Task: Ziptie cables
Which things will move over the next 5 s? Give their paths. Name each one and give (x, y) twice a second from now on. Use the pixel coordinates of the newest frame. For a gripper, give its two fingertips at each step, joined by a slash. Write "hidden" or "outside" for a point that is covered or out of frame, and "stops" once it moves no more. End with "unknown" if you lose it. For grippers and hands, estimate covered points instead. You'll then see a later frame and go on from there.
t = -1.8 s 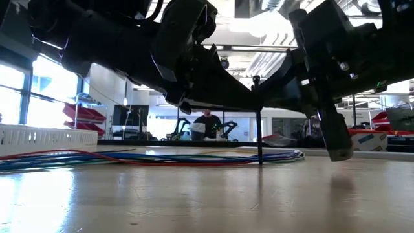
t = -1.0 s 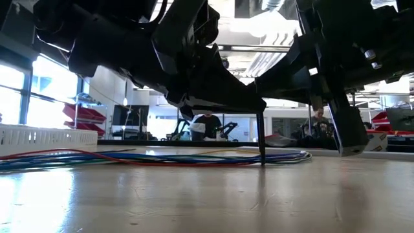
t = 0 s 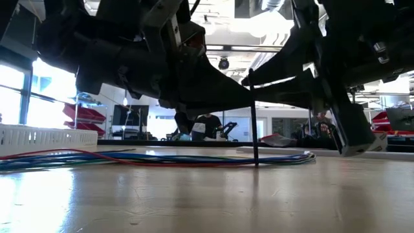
black zip tie: (255, 120) (255, 121) (254, 121) (252, 122) (255, 125) (262, 131) (265, 134) (266, 132) (268, 129) (269, 125) (269, 120)
robot's right gripper: (245, 97)/(243, 87) (249, 114)/(247, 98) (247, 105)/(247, 104) (234, 101)/(234, 101) (225, 127)/(225, 126) (227, 121)/(230, 114) (282, 131)/(287, 131) (268, 153)/(275, 157) (270, 156)/(270, 156) (266, 144)/(266, 144) (255, 106)/(255, 106)

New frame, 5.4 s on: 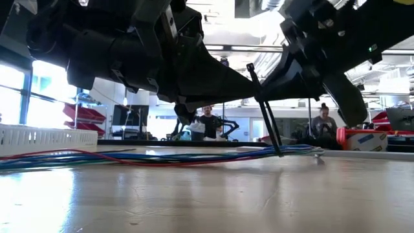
black zip tie: (268, 116) (266, 115) (265, 112) (265, 111) (265, 110) (265, 110) (265, 109) (265, 106) (266, 101) (265, 100) (262, 101)
robot's left gripper: (257, 91)/(257, 91) (256, 92)/(256, 92) (257, 91)/(257, 91) (257, 92)/(257, 92) (257, 92)/(257, 92) (256, 92)/(256, 92) (256, 92)/(256, 92) (257, 88)/(257, 88) (255, 79)/(255, 79) (238, 97)/(238, 97) (261, 88)/(265, 75)
robot's right gripper: (254, 98)/(254, 98) (247, 103)/(247, 103) (246, 95)/(246, 95) (246, 92)/(246, 92) (248, 88)/(248, 88) (249, 86)/(249, 86) (248, 89)/(248, 89) (242, 81)/(242, 81) (240, 75)/(240, 75) (238, 71)/(238, 71) (236, 72)/(236, 72)

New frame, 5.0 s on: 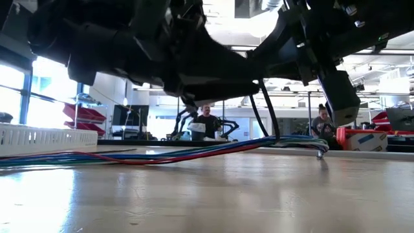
black zip tie: (262, 101) (260, 101) (261, 101) (253, 103) (249, 111) (249, 119) stops
robot's left gripper: (261, 88)/(265, 75) (264, 80)/(265, 79) (267, 78)/(267, 78) (251, 81)/(251, 81) (249, 83)/(249, 83) (249, 83)/(249, 83) (249, 84)/(249, 84) (248, 88)/(248, 88) stops
robot's right gripper: (236, 72)/(236, 72) (236, 72)/(236, 72) (241, 68)/(241, 68) (240, 69)/(240, 69) (243, 91)/(240, 77) (241, 98)/(240, 96) (236, 87)/(236, 87) (240, 76)/(240, 76) (239, 85)/(239, 85) (234, 86)/(234, 86) (238, 81)/(238, 81)

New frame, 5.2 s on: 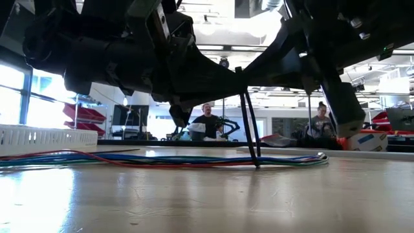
black zip tie: (249, 119) (249, 120) (250, 132) (250, 131) (250, 132) (253, 129) (252, 125) (248, 123) (248, 123) (249, 123) (247, 116)
robot's right gripper: (238, 81)/(238, 81) (234, 76)/(234, 76) (240, 89)/(236, 67) (272, 97)/(276, 93) (261, 151)/(267, 156) (257, 144)/(257, 145) (245, 98)/(245, 98) (234, 110)/(234, 110) (236, 107)/(236, 107) (238, 110)/(238, 110) (236, 102)/(236, 102)

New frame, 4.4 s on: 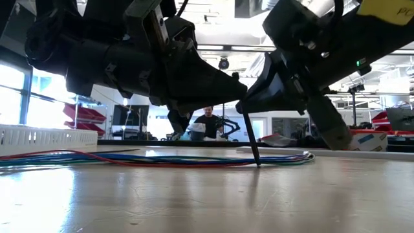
black zip tie: (249, 124) (248, 119) (245, 106) (246, 105) (249, 115) (267, 133) (286, 144) (280, 137) (270, 134) stops
robot's left gripper: (247, 94)/(247, 94) (247, 94)/(247, 94) (249, 83)/(249, 83) (250, 83)/(250, 83) (248, 89)/(248, 89) (292, 127)/(292, 127) (306, 137)/(306, 137) (298, 130)/(298, 130) (296, 127)/(296, 127) (281, 143)/(289, 147) (300, 91)/(304, 102)
robot's right gripper: (237, 109)/(237, 109) (236, 103)/(236, 103) (229, 82)/(229, 82) (232, 73)/(232, 73) (266, 103)/(260, 92) (314, 95)/(303, 97) (349, 147)/(345, 150) (315, 109)/(316, 125) (309, 126)/(309, 128) (308, 126)/(308, 126) (314, 132)/(314, 132)

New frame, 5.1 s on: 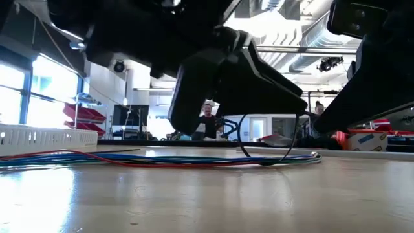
black zip tie: (271, 133) (269, 135) (265, 134) (262, 131) (261, 130) (261, 130) (265, 132) (273, 136) (281, 140) (283, 138) (304, 131)
bundle of coloured cables: (156, 161) (156, 161) (151, 160) (149, 160) (149, 160) (149, 160) (148, 160) (147, 160) (146, 160) (148, 159) (147, 156)
robot's left gripper: (303, 95)/(306, 106) (304, 114)/(303, 118) (293, 116)/(293, 116) (291, 108)/(291, 108) (291, 108)/(291, 108) (289, 110)/(289, 110) (280, 123)/(280, 123) (271, 135)/(271, 135) (278, 127)/(278, 127) (281, 123)/(281, 123) (277, 128)/(277, 128)
robot's right gripper: (314, 131)/(314, 131) (314, 130)/(314, 130) (346, 134)/(346, 134) (355, 91)/(351, 91) (309, 114)/(302, 104) (297, 116)/(296, 115) (382, 123)/(382, 123) outside (315, 122)/(309, 112) (288, 133)/(287, 129) (373, 143)/(373, 143)

